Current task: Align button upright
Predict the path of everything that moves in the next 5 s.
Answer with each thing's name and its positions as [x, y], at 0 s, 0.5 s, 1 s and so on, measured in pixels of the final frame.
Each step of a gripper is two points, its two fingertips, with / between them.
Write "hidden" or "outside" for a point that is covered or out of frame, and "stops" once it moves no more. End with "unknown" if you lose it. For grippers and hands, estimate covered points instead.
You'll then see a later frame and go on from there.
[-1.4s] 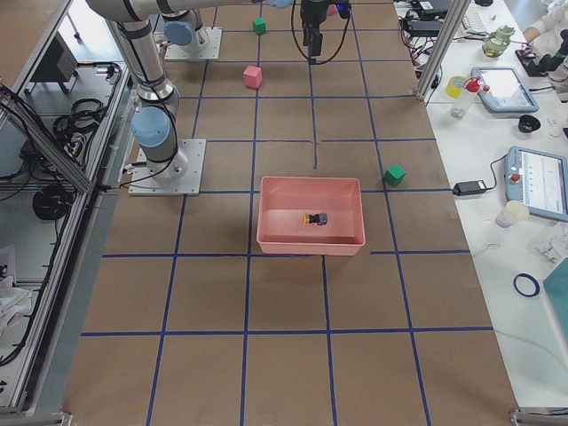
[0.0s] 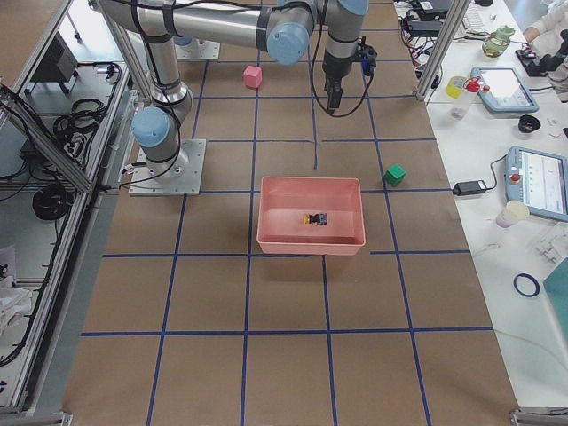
robot's right gripper: [328, 93]/[330, 114] [335, 153]/[335, 175] [330, 183]/[329, 205] [329, 191]/[326, 213] [326, 190]/[324, 212] [325, 190]/[323, 212] [325, 193]/[324, 215] [324, 199]/[322, 222] [323, 201]/[323, 223] [321, 203]/[321, 226] [319, 204]/[319, 227]

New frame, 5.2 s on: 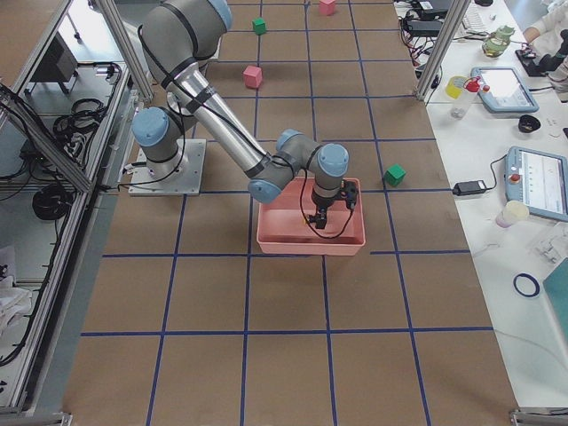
yellow-capped black push button: [316, 218] [316, 218] [316, 218] [318, 216] [327, 196] [339, 168] [348, 139] [344, 109] [335, 101] [327, 92] [319, 84]
robot's right gripper: [319, 205]/[318, 227] [318, 207]/[317, 229] [317, 211]/[316, 228] [317, 213]/[317, 224] [323, 205]/[323, 216] [339, 178]/[339, 188] [350, 134]/[350, 144] [344, 106]/[344, 114] [331, 88]/[332, 96] [324, 79]/[325, 86] [319, 83]/[320, 90]

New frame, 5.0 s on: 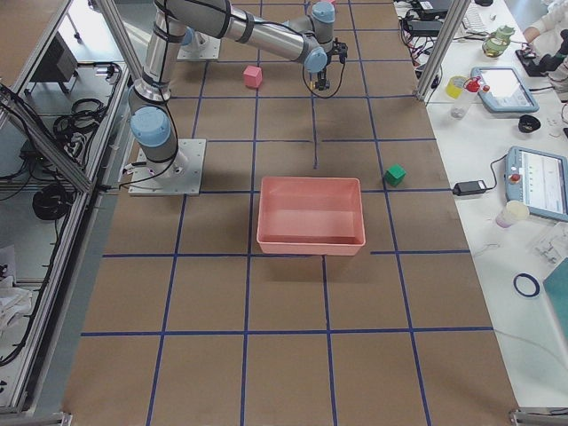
robot's right gripper: [319, 83]/[320, 90] [315, 82]/[315, 89] [314, 85]/[314, 92] [312, 87]/[313, 94] [311, 87]/[311, 95] [312, 74]/[313, 88] [322, 71]/[323, 87] [317, 73]/[319, 91] [309, 50]/[312, 67] stops

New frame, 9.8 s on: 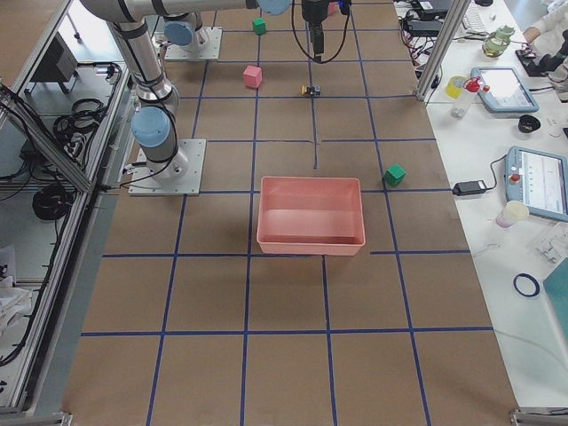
robot's left gripper: outside outside outside outside/[307, 4] [309, 0]/[309, 11] [311, 13]/[313, 24] [315, 32]/[316, 43] [311, 56]/[314, 68] [310, 78]/[312, 89] [308, 86]/[310, 97] [307, 88]/[308, 97]

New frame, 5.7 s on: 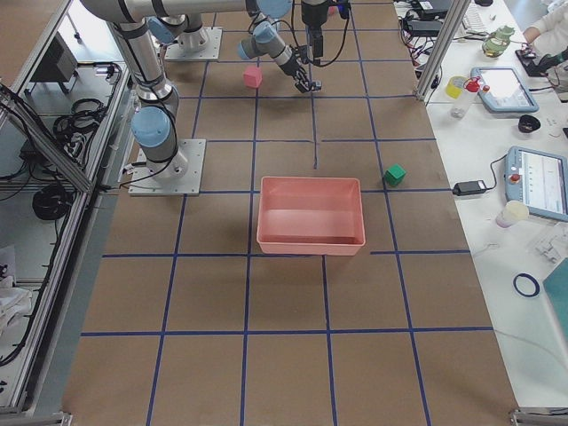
yellow-capped black push button: [312, 86] [313, 81] [313, 77] [313, 72] [313, 77] [313, 82] [313, 85] [312, 87] stops
robot's left gripper: [310, 87]/[310, 91] [316, 74]/[316, 79] [311, 68]/[313, 72] [306, 75]/[312, 77] [308, 82]/[315, 83] [308, 87]/[315, 88] [308, 88]/[314, 90] [304, 83]/[322, 85] [311, 56]/[331, 58] [305, 14]/[321, 17] outside

